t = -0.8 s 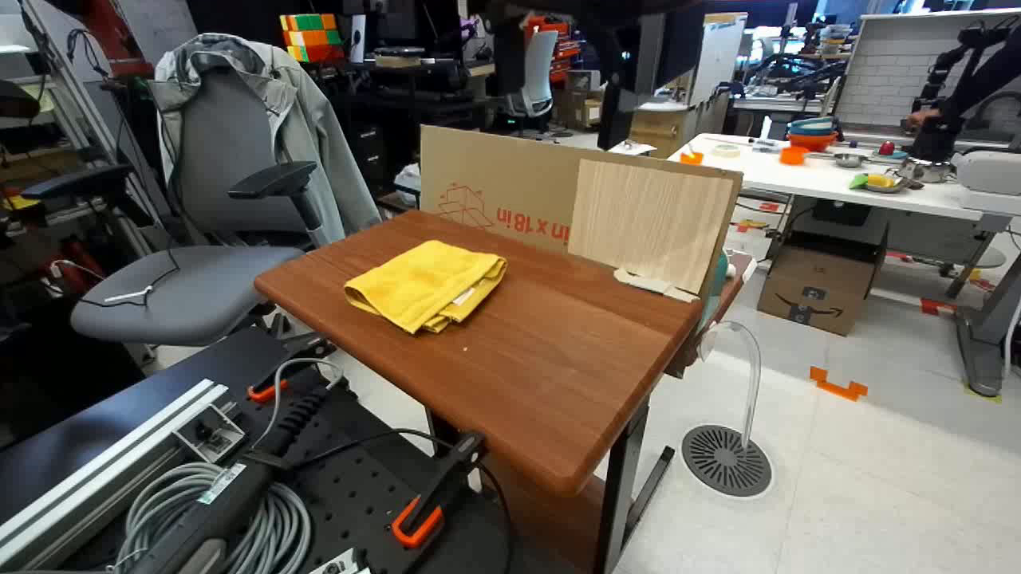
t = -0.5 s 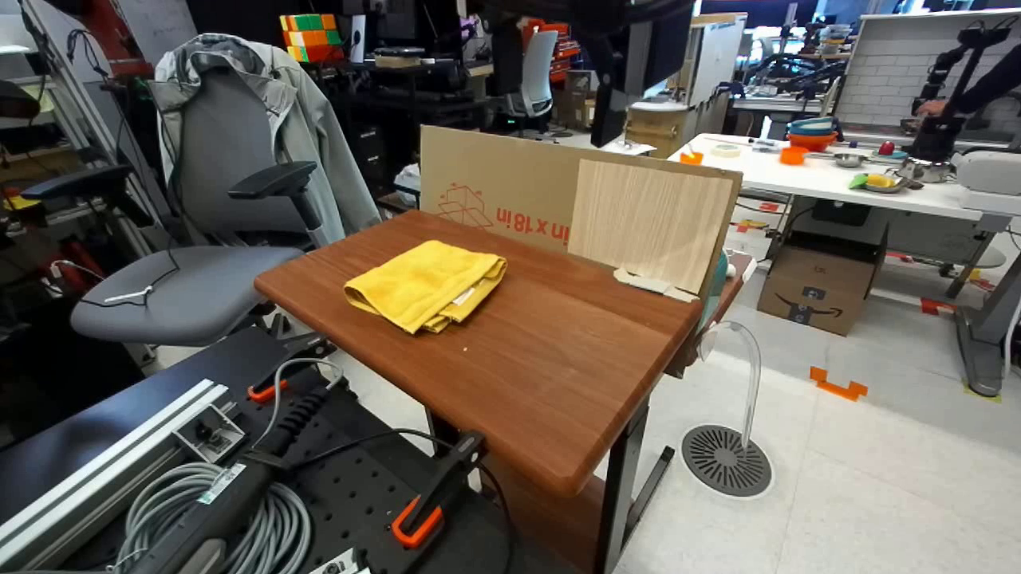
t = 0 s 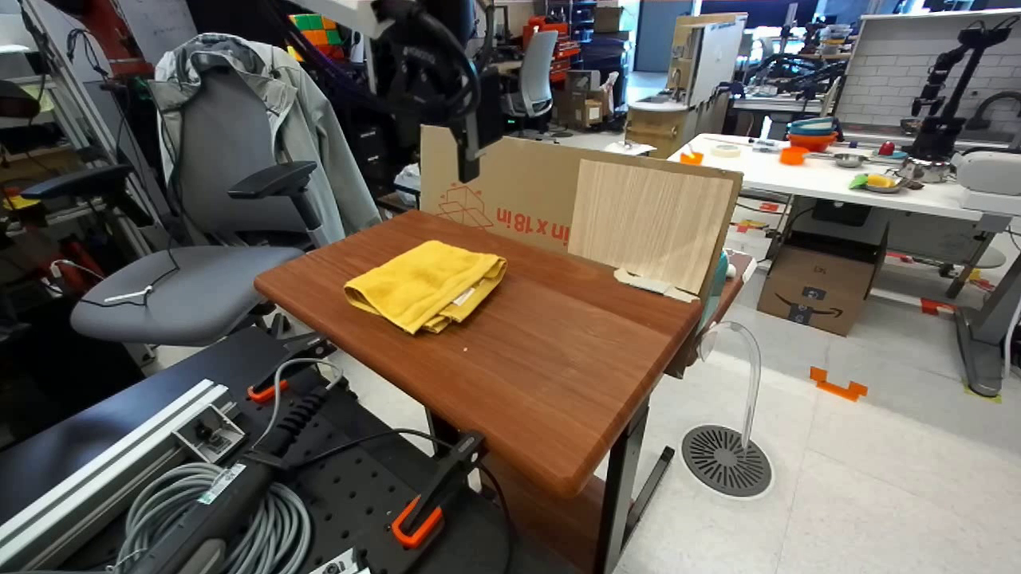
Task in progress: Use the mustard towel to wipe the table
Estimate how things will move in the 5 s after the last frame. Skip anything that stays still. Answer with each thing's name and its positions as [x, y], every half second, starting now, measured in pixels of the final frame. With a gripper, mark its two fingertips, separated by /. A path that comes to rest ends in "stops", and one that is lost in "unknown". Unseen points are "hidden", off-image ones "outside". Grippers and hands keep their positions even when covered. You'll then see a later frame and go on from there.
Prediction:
mustard yellow towel: [426, 285] [426, 285] [426, 285] [426, 285] [426, 285] [442, 287] [444, 283] [409, 267] [369, 250] [436, 259] [485, 316]
gripper: [471, 177]/[414, 145] [437, 196]/[386, 169] [460, 222]/[411, 190] [447, 259]/[403, 229] [424, 261]/[385, 236] [465, 303]/[430, 279] [468, 294]/[432, 272] [398, 271]/[362, 256] [379, 263]/[344, 254] [458, 269]/[423, 262] [506, 323]/[466, 313]

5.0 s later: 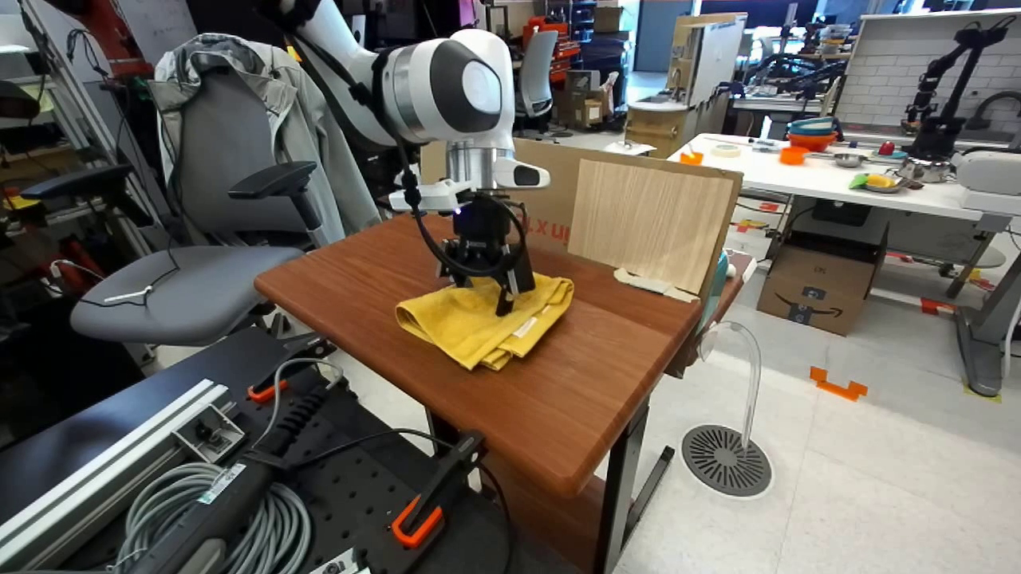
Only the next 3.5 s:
mustard yellow towel: [485, 316] [525, 379] [560, 372] [594, 361] [552, 319] [437, 259] [340, 243] [356, 238]
gripper: [506, 323]/[466, 313] [544, 389]/[503, 363] [571, 407]/[534, 372] [614, 388]/[586, 354] [580, 336]/[556, 306] [457, 276]/[431, 257] [353, 248]/[320, 238] [389, 228]/[355, 221]

